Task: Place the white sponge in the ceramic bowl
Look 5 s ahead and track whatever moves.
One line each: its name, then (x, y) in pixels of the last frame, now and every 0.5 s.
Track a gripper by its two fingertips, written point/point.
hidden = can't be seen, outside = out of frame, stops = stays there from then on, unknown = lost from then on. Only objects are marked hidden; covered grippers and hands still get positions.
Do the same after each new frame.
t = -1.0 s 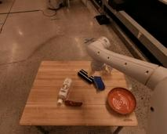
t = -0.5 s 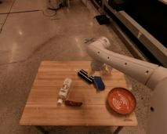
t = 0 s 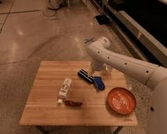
blue and white sponge: (99, 84) (99, 84) (99, 84) (99, 84) (99, 84) (100, 83) (103, 82) (106, 80) (108, 75) (116, 78) (120, 83)
robot's right gripper: (106, 74)/(88, 76) (106, 74)/(88, 76) (106, 74)/(88, 76) (104, 77)/(88, 79) (106, 78)/(91, 81) (104, 81)/(94, 82) (101, 80)/(100, 80) (102, 76)/(101, 76) (105, 71)/(104, 71) (115, 75)/(114, 75) (121, 86)/(112, 85)

